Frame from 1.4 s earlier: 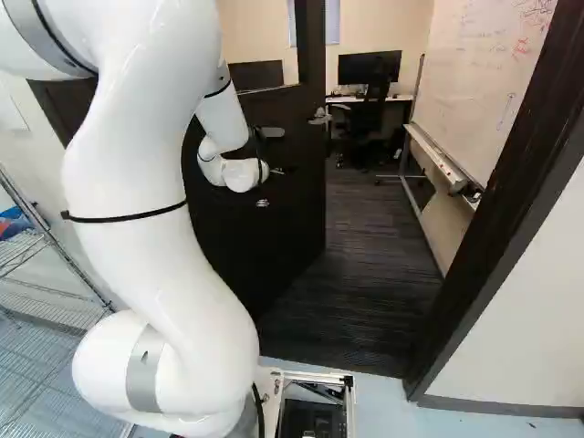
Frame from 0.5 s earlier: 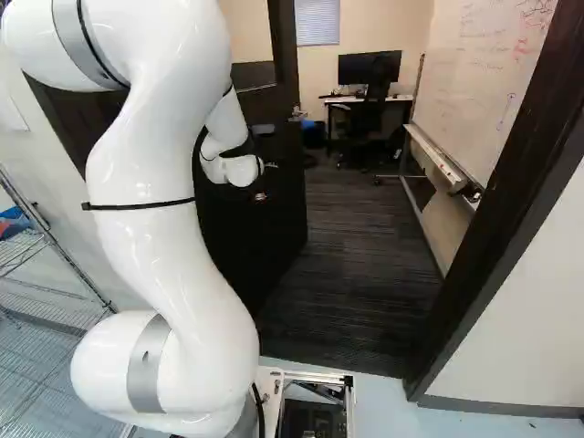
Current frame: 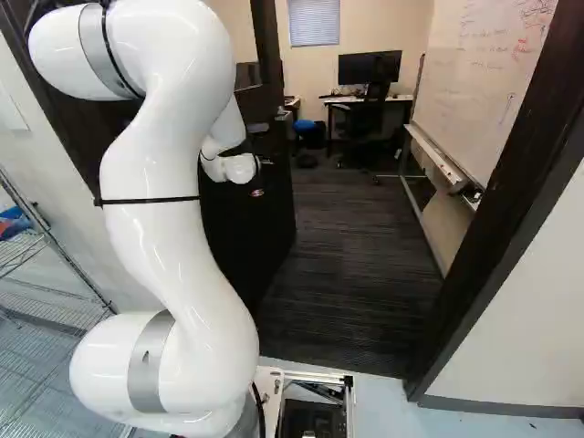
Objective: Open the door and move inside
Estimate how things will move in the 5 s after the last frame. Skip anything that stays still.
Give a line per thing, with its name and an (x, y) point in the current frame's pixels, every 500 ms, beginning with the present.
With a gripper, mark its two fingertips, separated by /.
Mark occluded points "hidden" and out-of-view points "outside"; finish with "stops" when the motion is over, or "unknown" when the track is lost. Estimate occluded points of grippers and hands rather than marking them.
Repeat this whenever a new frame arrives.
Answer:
dark wooden door with window: (232, 155) (227, 154) (222, 154) (217, 153) (214, 153) stops
black two-finger gripper: (244, 157)/(280, 158) (240, 156)/(276, 157) (236, 154)/(271, 155) (233, 153)/(267, 154) (229, 152)/(263, 153) (226, 152)/(259, 153) (227, 152)/(260, 153) (233, 152)/(267, 153) (244, 152)/(278, 153) (254, 152)/(288, 153) (265, 154)/(300, 155)

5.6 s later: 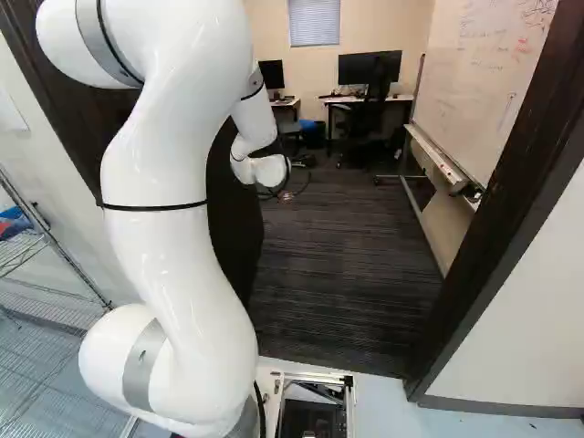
dark wooden door with window: (211, 153) (211, 153) (211, 153) (211, 153) (211, 153) (211, 153) (211, 153) (211, 153) (211, 153) (208, 154) (193, 157)
black two-finger gripper: (274, 157)/(312, 158) (281, 161)/(321, 162) (283, 165)/(325, 166) (283, 170)/(327, 172) (278, 172)/(325, 174) (264, 179)/(314, 180) (249, 187)/(303, 189) (236, 197)/(295, 199) (230, 202)/(292, 204) stops

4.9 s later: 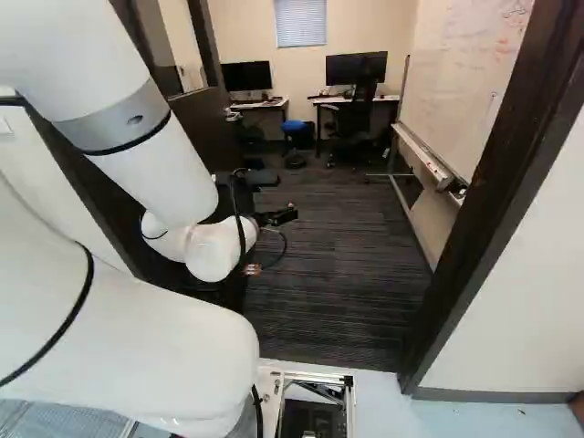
dark wooden door with window: (199, 156) (171, 162) (148, 167) (133, 174) (122, 183) (117, 195) (111, 206) (104, 214) (99, 218) (91, 225) (81, 237)

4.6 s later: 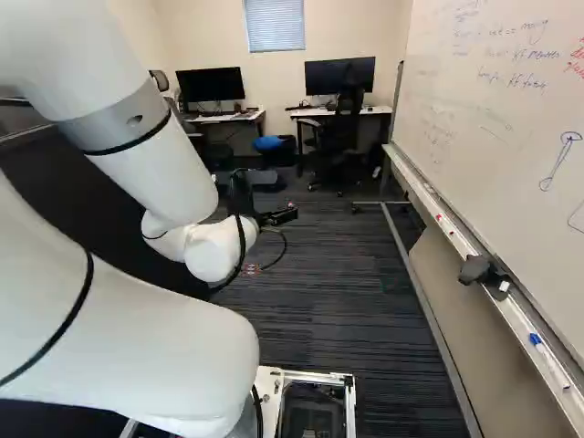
dark wooden door with window: (89, 226) (79, 240) (68, 254) (58, 275) (49, 328) (40, 380) (29, 412) (16, 422) (5, 423) hidden hidden

